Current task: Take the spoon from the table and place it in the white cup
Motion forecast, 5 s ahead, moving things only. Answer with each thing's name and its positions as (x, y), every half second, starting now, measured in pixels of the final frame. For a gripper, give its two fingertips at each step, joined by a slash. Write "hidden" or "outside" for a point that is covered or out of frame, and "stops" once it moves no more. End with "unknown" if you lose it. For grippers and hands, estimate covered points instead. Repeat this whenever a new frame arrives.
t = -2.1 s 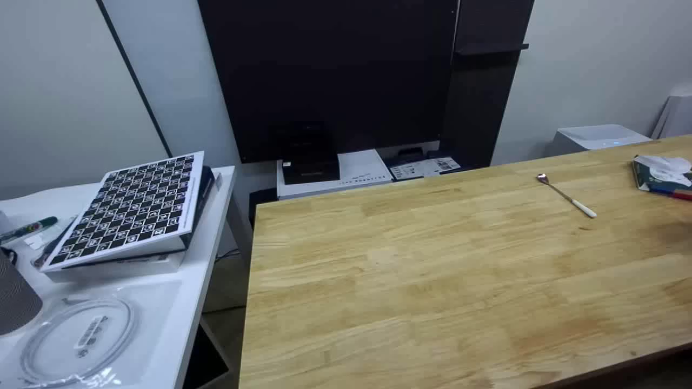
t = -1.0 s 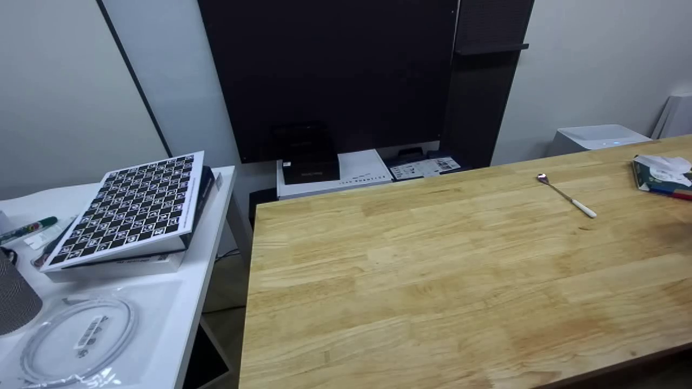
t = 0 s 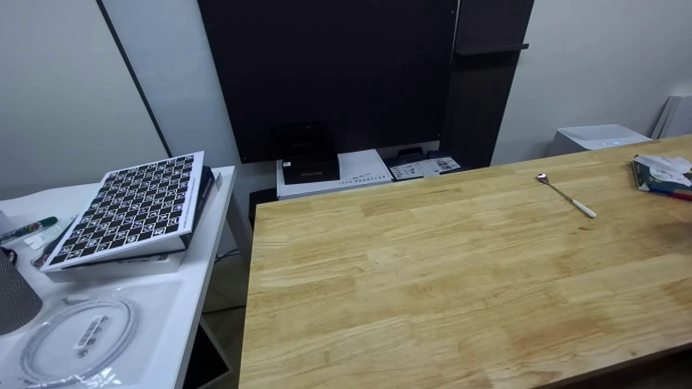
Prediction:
gripper: outside outside outside/(673, 19) outside/(652, 29) outside/(652, 29) outside/(652, 30) outside/(652, 31) outside/(650, 32) (678, 89)/(638, 93) (667, 113)/(628, 118) (647, 123)/(612, 129)

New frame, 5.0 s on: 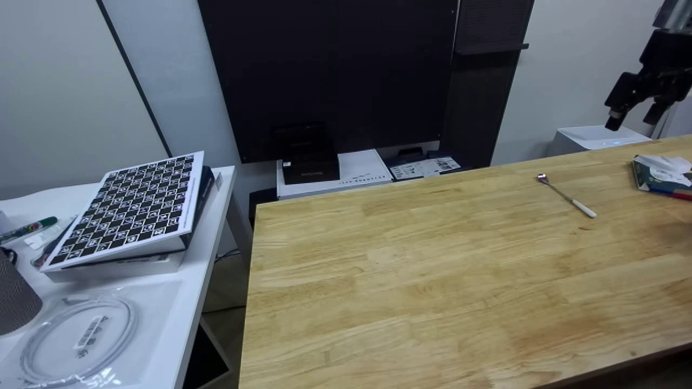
gripper: (647, 123)/(612, 129) (633, 146)/(600, 152) (628, 151)/(595, 158) (626, 151)/(594, 158) (622, 148)/(590, 154) (611, 157)/(579, 164) (604, 169)/(573, 175) (600, 182)/(570, 189) (595, 192)/(566, 199) (596, 201)/(567, 208) (589, 207)/(572, 211)

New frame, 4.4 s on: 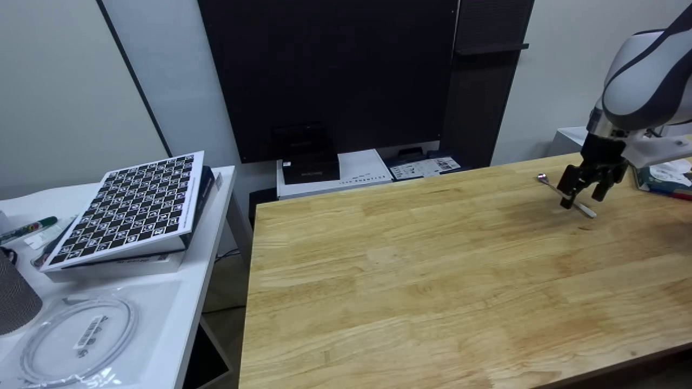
long metal spoon with white handle: (567, 197) (569, 196) (572, 196) (580, 193) (608, 178) (635, 164) (652, 156) hidden hidden hidden hidden
gripper: (595, 200)/(566, 207) (590, 208)/(571, 212) (585, 207)/(580, 208) (593, 204)/(588, 205) (607, 187)/(602, 188) (643, 169)/(637, 169) outside outside outside outside outside

